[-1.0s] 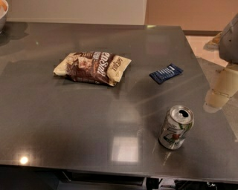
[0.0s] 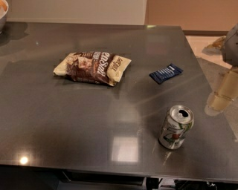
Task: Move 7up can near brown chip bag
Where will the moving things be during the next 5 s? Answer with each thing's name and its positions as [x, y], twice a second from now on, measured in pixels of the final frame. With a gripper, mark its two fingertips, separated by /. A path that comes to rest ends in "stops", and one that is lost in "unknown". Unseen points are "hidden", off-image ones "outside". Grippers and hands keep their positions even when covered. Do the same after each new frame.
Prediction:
7up can: [176, 127] [176, 127] [176, 127] [176, 127] [176, 127] [176, 126] [174, 122] [165, 109] [157, 97] [146, 89] [136, 83]
robot gripper: [203, 50]/[210, 113] [194, 62]/[207, 124] [184, 73]/[204, 134] [178, 80]/[200, 142] [170, 89]/[194, 147] [166, 97]/[185, 144] [166, 105]/[176, 133] [160, 92]/[165, 118] [155, 80]/[154, 104] [145, 72]/[142, 94] [135, 67]/[132, 87]

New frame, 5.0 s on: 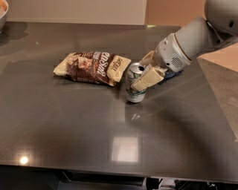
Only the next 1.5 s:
7up can: [136, 83] [130, 82] [126, 81] [124, 81]
robot gripper: [135, 67]/[132, 87] [130, 66]/[126, 86] [126, 66]/[122, 85] [124, 66]/[120, 84]

